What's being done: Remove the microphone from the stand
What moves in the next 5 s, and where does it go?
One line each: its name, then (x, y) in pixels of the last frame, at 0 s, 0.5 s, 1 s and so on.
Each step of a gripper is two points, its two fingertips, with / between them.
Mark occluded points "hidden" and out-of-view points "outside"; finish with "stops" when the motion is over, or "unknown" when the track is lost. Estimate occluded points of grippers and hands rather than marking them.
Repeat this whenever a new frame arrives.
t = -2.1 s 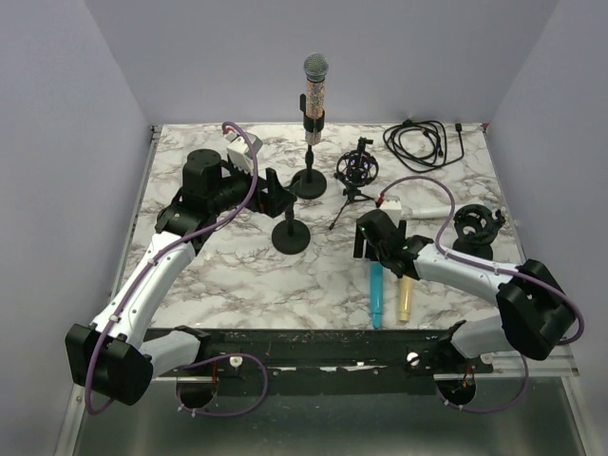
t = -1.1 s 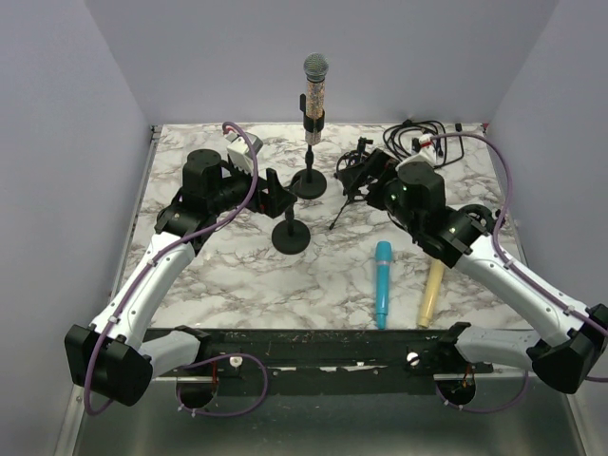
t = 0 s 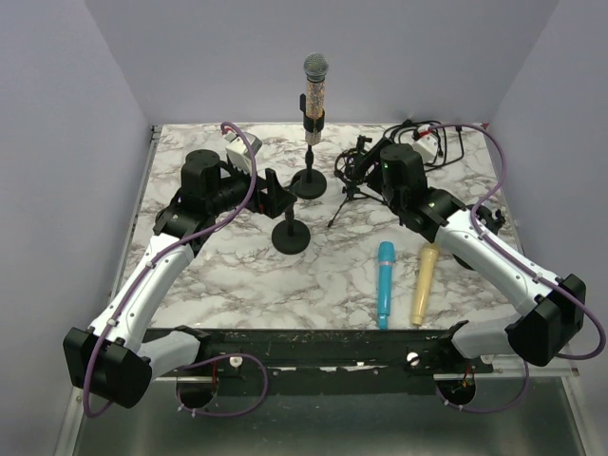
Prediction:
black tripod stand with shock mount: (353, 176) (352, 176) (352, 190) (351, 205) (353, 208) (359, 206) stops
cream yellow microphone: (424, 283) (422, 281) (429, 284) (435, 286) stops
robot's left gripper: (271, 184)/(297, 197) (271, 184)/(297, 197) (274, 182)/(299, 197) (287, 193)/(309, 215) (305, 236)/(324, 250) (324, 215)/(345, 226) (327, 201)/(345, 210) (337, 202)/(354, 208) (342, 200)/(355, 204) (344, 204)/(355, 209) (344, 205)/(353, 208)
robot's right gripper: (360, 159)/(379, 172) (362, 161)/(374, 168) (364, 169)/(376, 174) (358, 194)/(368, 198) (361, 195)/(378, 201) (361, 184)/(391, 187) (358, 194)/(388, 192) (365, 191)/(391, 192) stops

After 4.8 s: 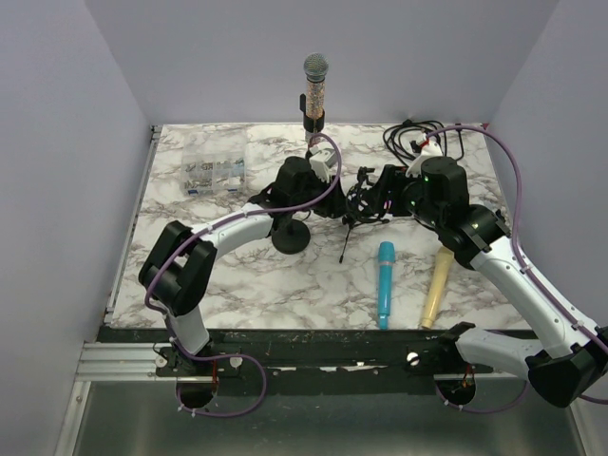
robot's left gripper: (346, 205)/(353, 208) (344, 206)/(355, 209) (346, 205)/(356, 208) (352, 204)/(356, 205) (356, 205)/(360, 203) (357, 205)/(360, 202) (350, 201)/(366, 197) (350, 194)/(365, 205) (359, 193)/(366, 203) (357, 192)/(365, 203) (352, 195)/(357, 201)

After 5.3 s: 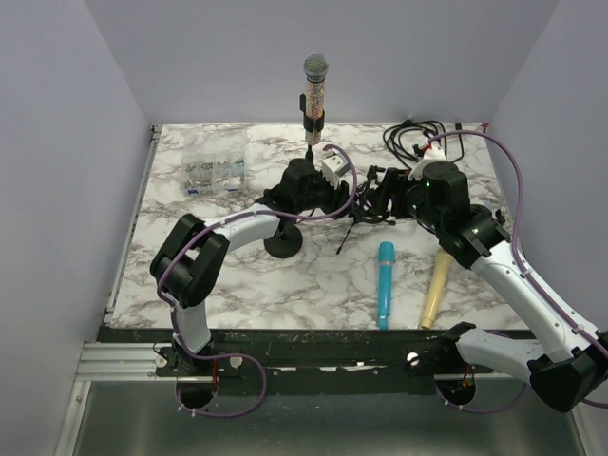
black tripod stand with shock mount: (367, 204) (367, 204) (367, 204) (367, 207) (372, 212) (378, 205) (378, 196) stops
blue microphone: (385, 284) (385, 284) (385, 284) (385, 284) (388, 284) (395, 285) stops
robot's left gripper: (351, 198)/(358, 205) (357, 195)/(361, 199) (359, 199)/(363, 201) (363, 203)/(366, 200) (368, 200)/(371, 196) (359, 206)/(371, 196) (360, 204)/(376, 200) (364, 179)/(380, 182) (299, 151)/(323, 171) (251, 174)/(282, 185) (243, 165)/(275, 174)
robot's right gripper: (370, 195)/(393, 194) (370, 195)/(393, 194) (370, 195)/(392, 195) (370, 196)/(392, 195) (370, 201)/(392, 200) (369, 203)/(395, 202) (370, 203)/(397, 203) (371, 197)/(398, 198) (346, 161)/(376, 163) (312, 135)/(346, 136) (300, 105)/(332, 109)

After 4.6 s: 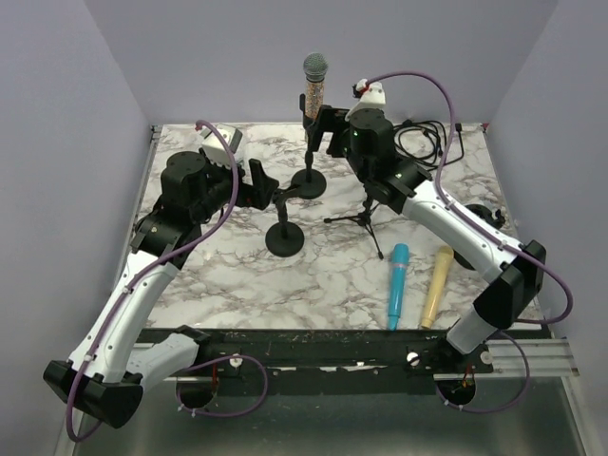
tall black round-base stand: (310, 157) (310, 157) (310, 156) (306, 153) (301, 155) (298, 158) stops
robot's left gripper: (247, 172)/(278, 182) (243, 165)/(274, 174) (253, 170)/(282, 177) (265, 171)/(291, 179) (256, 137)/(277, 140) (274, 109)/(290, 122) (273, 95)/(285, 115) (283, 91)/(287, 113) (285, 97)/(287, 115) (289, 107)/(292, 117) (291, 99)/(296, 121)
robot's right gripper: (309, 128)/(344, 130) (299, 104)/(331, 108) (308, 101)/(324, 102) (296, 105)/(311, 101) (300, 110)/(312, 103) (298, 111)/(307, 103) (294, 111)/(302, 102) (293, 110)/(301, 101) (293, 110)/(301, 101) (293, 115)/(312, 102) (294, 110)/(316, 98)

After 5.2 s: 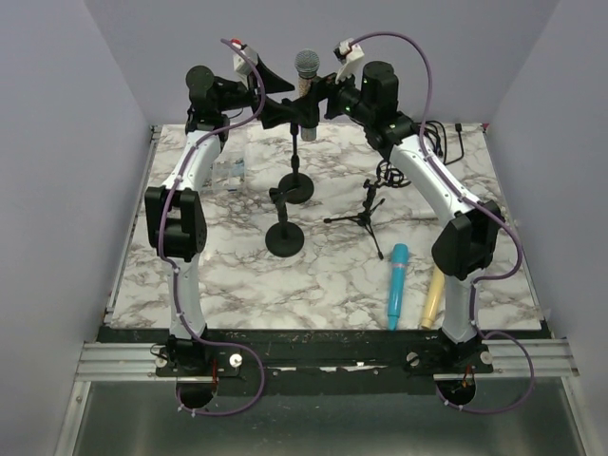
glittery microphone with silver head: (308, 95) (308, 95) (310, 93) (308, 97) (304, 97) (302, 100) (303, 98) (311, 99) (334, 115) (352, 148) (357, 225)
robot's left gripper: (292, 86)/(297, 111) (295, 97)/(298, 118) (295, 108)/(296, 118) (292, 110)/(295, 121) (291, 113)/(294, 123) (290, 115)/(298, 135) (294, 111)/(296, 121) (293, 114)/(295, 121) (290, 111)/(295, 120) (283, 115)/(297, 129) (278, 112)/(294, 122)
robot's right gripper: (292, 104)/(316, 91) (286, 99)/(306, 87) (291, 98)/(302, 92) (291, 99)/(303, 92) (284, 102)/(294, 93) (282, 105)/(292, 96) (282, 105)/(292, 96) (284, 82)/(295, 72) (315, 48)/(331, 42) (330, 153)/(342, 149) (341, 235)/(352, 235)

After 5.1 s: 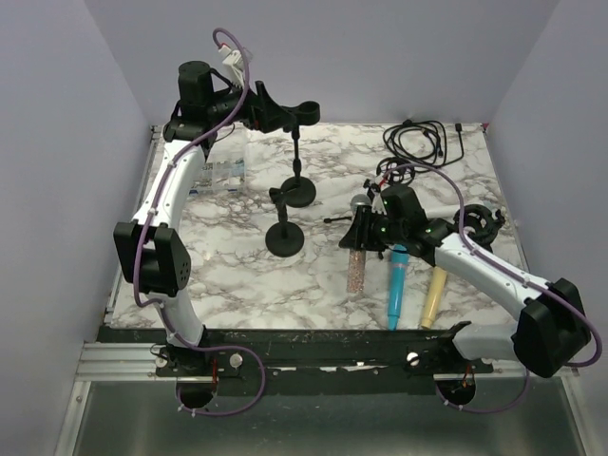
glittery microphone with silver head: (358, 243) (362, 263) (367, 270) (352, 274) stops
robot's left gripper: (277, 110)/(293, 116) (272, 119)/(289, 112) (277, 124)/(294, 114) (279, 121)/(296, 111) (279, 113)/(297, 104) (281, 116)/(297, 109) (281, 127)/(296, 124) (282, 141)/(296, 137) (269, 140)/(293, 135) (250, 121)/(279, 127) (222, 175)/(254, 196)
robot's right gripper: (341, 243)/(352, 244) (347, 262)/(358, 266) (354, 268)/(366, 271) (346, 261)/(369, 267) (348, 251)/(373, 254) (352, 238)/(378, 240) (356, 231)/(383, 233) (358, 229)/(386, 231) (362, 226)/(392, 228) (389, 203)/(421, 207) (424, 192)/(459, 196)

